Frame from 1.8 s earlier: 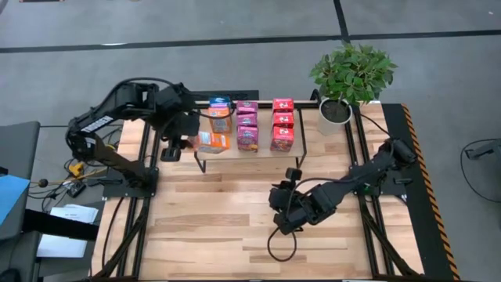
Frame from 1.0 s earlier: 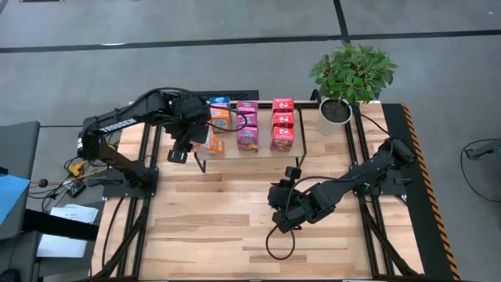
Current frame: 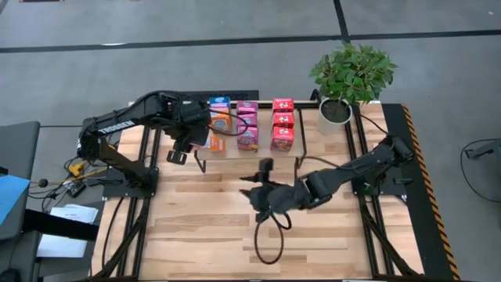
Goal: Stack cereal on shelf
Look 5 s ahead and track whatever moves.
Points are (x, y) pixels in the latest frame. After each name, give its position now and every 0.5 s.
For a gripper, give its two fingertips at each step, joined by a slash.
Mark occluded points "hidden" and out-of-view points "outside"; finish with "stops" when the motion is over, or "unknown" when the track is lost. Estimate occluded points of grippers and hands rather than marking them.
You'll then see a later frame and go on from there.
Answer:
orange cereal box: (210, 143) (210, 148) (210, 151) (209, 153) (209, 153) (209, 153) (209, 152) (201, 155) (199, 148) (206, 140) (205, 144)
robot's left gripper: (195, 139)/(193, 146) (198, 146)/(195, 154) (198, 147)/(195, 155) (198, 150)/(195, 158) (198, 150)/(195, 158) (198, 148)/(195, 157) (199, 147)/(196, 156) (195, 138)/(192, 152) (182, 123)/(182, 141) (190, 133)/(190, 150) (192, 132)/(192, 148)
robot's right gripper: (241, 186)/(243, 175) (224, 173)/(225, 152) (211, 165)/(213, 145) (210, 158)/(213, 139) (210, 159)/(213, 140) (211, 158)/(213, 141) (211, 155)/(213, 145) (208, 161)/(209, 151) (207, 157)/(206, 148) (216, 147)/(216, 137) (215, 154)/(215, 144)

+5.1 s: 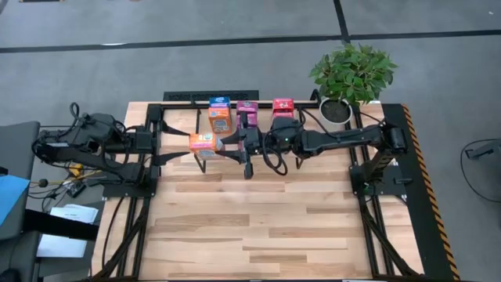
orange cereal box: (205, 145) (205, 152) (204, 153) (205, 152) (209, 147) (214, 141) (217, 141) stops
robot's left gripper: (192, 132)/(192, 149) (195, 136)/(194, 152) (204, 139)/(204, 156) (203, 142)/(202, 152) (203, 140)/(203, 150) (210, 136)/(211, 145) (217, 137)/(217, 145) (218, 134)/(218, 142) (218, 133)/(218, 143) (216, 127)/(217, 142) (200, 123)/(203, 138)
robot's right gripper: (215, 155)/(215, 146) (216, 162)/(215, 153) (216, 164)/(215, 155) (216, 164)/(215, 154) (228, 165)/(227, 148) (263, 170)/(262, 152) (264, 177)/(264, 160) (265, 177)/(265, 162) (265, 179)/(265, 163) (266, 180)/(265, 164) (287, 168)/(286, 154)

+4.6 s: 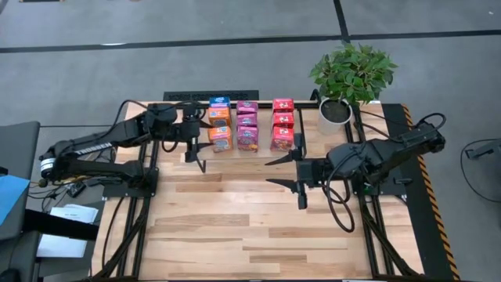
robot's left gripper: (215, 127)/(215, 143) (196, 122)/(199, 137) (189, 133)/(189, 149) (191, 154)/(188, 168) (197, 160)/(195, 173) stops
robot's right gripper: (266, 180)/(265, 164) (298, 162)/(297, 147) (301, 155)/(301, 146) (317, 170)/(314, 161) (311, 169)/(310, 161) (309, 173)/(309, 167) stops

